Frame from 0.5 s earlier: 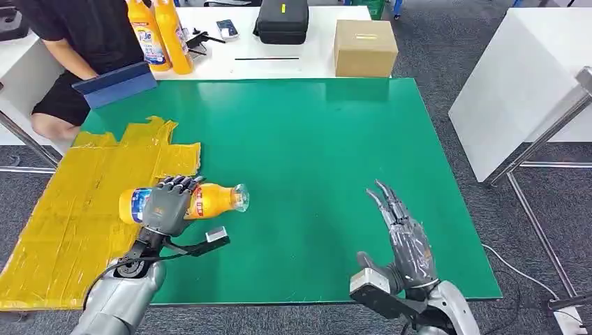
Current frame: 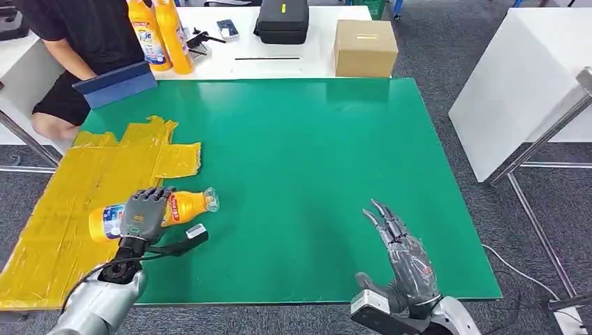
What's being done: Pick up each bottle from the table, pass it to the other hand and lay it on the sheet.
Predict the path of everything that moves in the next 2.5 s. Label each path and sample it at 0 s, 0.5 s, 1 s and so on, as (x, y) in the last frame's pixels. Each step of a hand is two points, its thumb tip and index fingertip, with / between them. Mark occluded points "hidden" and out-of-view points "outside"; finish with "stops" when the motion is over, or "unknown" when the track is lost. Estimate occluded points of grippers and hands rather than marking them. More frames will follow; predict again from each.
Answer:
orange detergent bottle: (151, 213) (150, 210) (151, 207) (144, 197) (91, 138) (75, 14)
left robot hand: (164, 227)/(174, 189) (175, 225)/(172, 183) (164, 218)/(153, 169) (89, 188)/(93, 123) (121, 139)/(153, 76) (130, 130)/(156, 78)
right robot hand: (360, 275)/(363, 210) (359, 280)/(361, 215) (357, 280)/(359, 215) (349, 246)/(351, 177) (320, 168)/(326, 99) (285, 150)/(290, 89)
person's hand: outside outside (67, 147)/(57, 153) (106, 175)/(88, 186) (73, 123)/(60, 148) (85, 27)/(92, 36)

